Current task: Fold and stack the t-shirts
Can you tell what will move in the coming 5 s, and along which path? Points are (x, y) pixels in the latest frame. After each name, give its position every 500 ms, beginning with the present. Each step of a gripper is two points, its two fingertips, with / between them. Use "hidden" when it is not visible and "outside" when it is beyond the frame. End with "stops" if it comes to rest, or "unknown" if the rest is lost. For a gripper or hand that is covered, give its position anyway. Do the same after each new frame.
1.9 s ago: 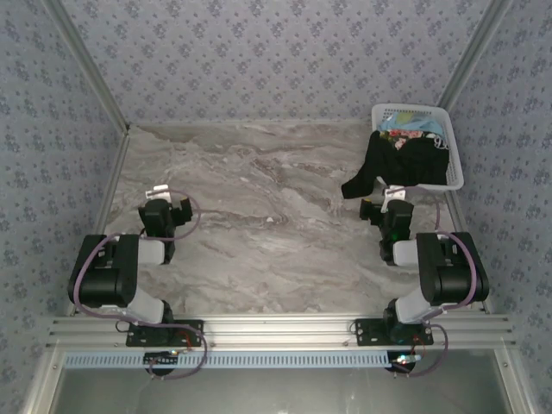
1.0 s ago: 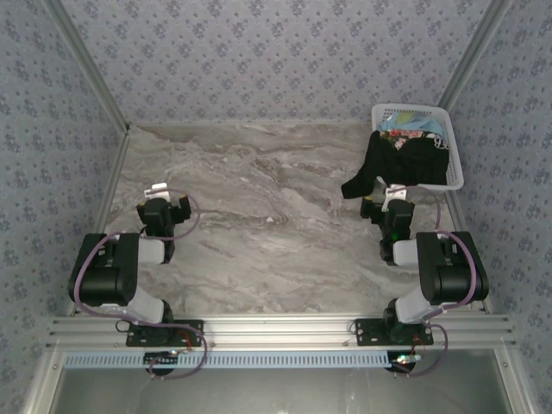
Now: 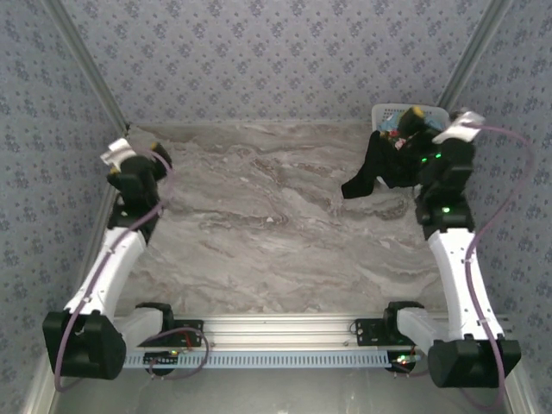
black t-shirt with floral print: (399, 162) (399, 162) (399, 162) (398, 160) (349, 157) (312, 162) (317, 189) stops
robot's left gripper: (123, 167)/(152, 149) (193, 160)/(219, 146) (214, 167)/(236, 156) (210, 167)/(229, 157) (196, 174)/(216, 163) (166, 189)/(187, 176) (193, 211)/(213, 198) (246, 205)/(266, 195) (247, 184)/(267, 176) stops
robot's right gripper: (415, 111)/(448, 128) (408, 144)/(423, 159) (391, 163)/(397, 169) (404, 118)/(405, 118) (345, 37)/(346, 37) (229, 125)/(230, 125) (251, 166)/(266, 169) (386, 150)/(401, 164) (389, 173)/(390, 175) (387, 139)/(388, 140) (380, 174)/(388, 193)

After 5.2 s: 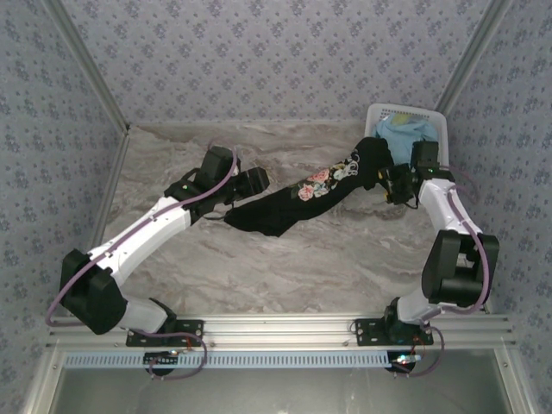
black t-shirt with floral print: (315, 189) (313, 190) (310, 191) (277, 195) (236, 224) (241, 223) (241, 222) (254, 162) (245, 119) (253, 189) (255, 223)
robot's left gripper: (245, 187)/(265, 179) (246, 187)/(265, 180) (241, 188)/(261, 180) (180, 186)/(201, 172) (188, 234)/(208, 216) (217, 258)/(233, 243) (220, 235)/(220, 235) (190, 138)/(190, 138) (164, 59)/(164, 59) (195, 237)/(195, 237) (209, 268)/(217, 258)
robot's right gripper: (381, 177)/(384, 192) (384, 177)/(384, 178) (372, 137)/(372, 138) (232, 189)/(234, 189) (280, 195)/(294, 198) (291, 217)/(303, 227) (293, 215)/(293, 216) (298, 115)/(298, 115) (308, 55)/(309, 55) (313, 225)/(314, 225) (334, 254)/(337, 255)

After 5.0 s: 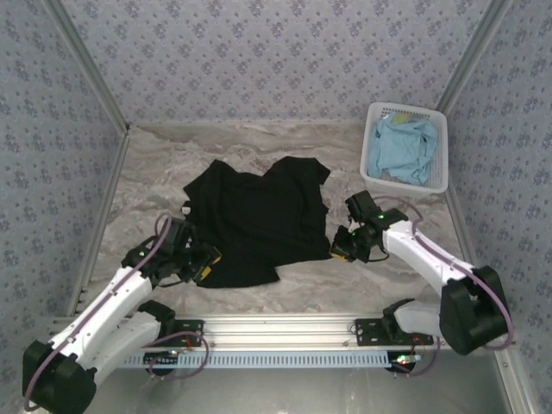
black t-shirt with floral print: (255, 223) (256, 224) (257, 226) (257, 227) (260, 226) (265, 224) (267, 203) (264, 201) stops
robot's left gripper: (209, 268)/(217, 258) (205, 241)/(213, 231) (215, 234)/(223, 226) (217, 230)/(225, 223) (220, 227)/(227, 221) (216, 220)/(222, 215) (208, 191)/(216, 184) (207, 200)/(221, 193) (209, 207)/(224, 201) (215, 212)/(221, 210) (204, 203)/(204, 203)
robot's right gripper: (333, 254)/(336, 255) (332, 226)/(345, 232) (312, 212)/(323, 214) (312, 215)/(323, 217) (319, 216)/(320, 217) (367, 222)/(367, 223) (377, 244)/(378, 245) (375, 242)/(376, 242) (373, 242)/(374, 243) (373, 242)/(373, 243) (369, 235)/(370, 235)

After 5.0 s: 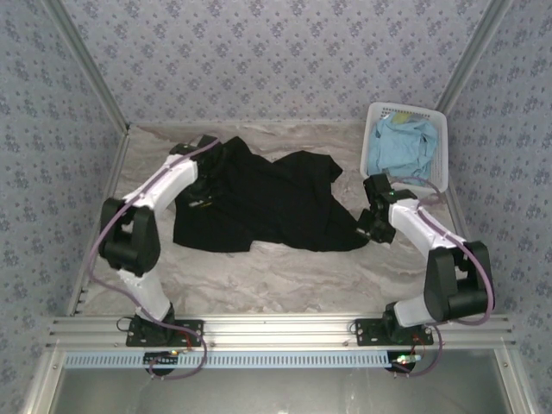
black t-shirt with floral print: (262, 200) (254, 181) (240, 170) (239, 172) (248, 113) (222, 117) (231, 193) (247, 203) (250, 208) stops
robot's left gripper: (204, 204)/(204, 204) (155, 156)/(155, 156) (50, 115)/(50, 115) (114, 50)/(114, 50) outside (126, 125)/(126, 125) (188, 261)/(188, 261) (190, 264)/(190, 264) (183, 265)/(183, 265) (165, 274)/(174, 259) (189, 214)/(192, 209)
robot's right gripper: (369, 236)/(370, 236) (367, 153)/(368, 153) (401, 119)/(401, 119) (352, 79)/(353, 79) outside (366, 108)/(366, 108) (353, 222)/(353, 222) (372, 262)/(373, 262) (374, 273)/(375, 273) (377, 264)/(389, 274) (319, 223)/(327, 225)

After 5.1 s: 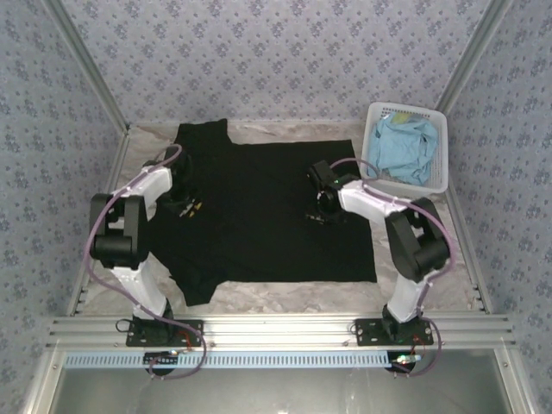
black t-shirt with floral print: (252, 210) (254, 196) (256, 190) (256, 189) (255, 190) (255, 190) (253, 192) (252, 196) (251, 203) (251, 206) (253, 196)
robot's left gripper: (193, 213)/(196, 209) (193, 197)/(197, 193) (166, 199)/(178, 188) (170, 247)/(179, 234) (177, 249)/(177, 249) (163, 270)/(163, 270) (161, 285)/(161, 285) (158, 289)/(158, 289) (146, 288)/(146, 288) (153, 263)/(153, 263) (152, 207)/(152, 207)
robot's right gripper: (312, 217)/(320, 220) (312, 193)/(319, 197) (308, 179)/(321, 184) (324, 198)/(339, 205) (335, 214)/(349, 221) (364, 237)/(375, 245) (367, 250)/(372, 256) (367, 244)/(368, 245) (372, 267)/(373, 268) (372, 262)/(372, 263) (370, 230)/(371, 230)

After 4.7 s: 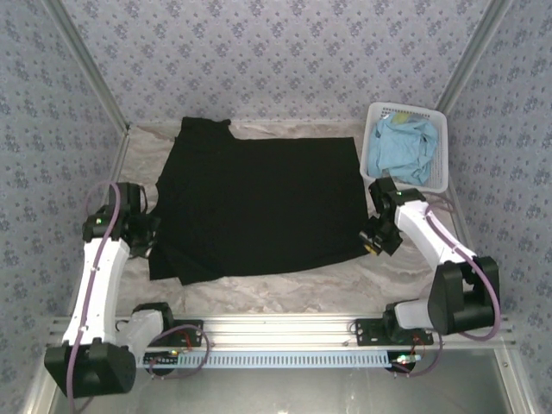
black t-shirt with floral print: (252, 204) (254, 191) (254, 188) (254, 185) (253, 184) (253, 185) (253, 185) (253, 185) (253, 189) (253, 204) (253, 213)
robot's left gripper: (152, 238)/(152, 238) (152, 192)/(152, 192) (157, 178)/(157, 178) (158, 165)/(158, 165) (162, 164)/(166, 161) (148, 207)/(158, 195) (154, 248)/(161, 236) (157, 238)/(157, 238) (153, 249)/(153, 249) (144, 271)/(149, 264) (181, 241)/(190, 228)
robot's right gripper: (371, 250)/(372, 250) (368, 220)/(369, 220) (366, 210)/(366, 211) (366, 208)/(367, 208) (363, 198)/(367, 201) (364, 212)/(375, 220) (360, 232)/(374, 241) (365, 231)/(367, 232) (368, 240)/(369, 241) (369, 264)/(376, 270) (328, 215)/(343, 224)

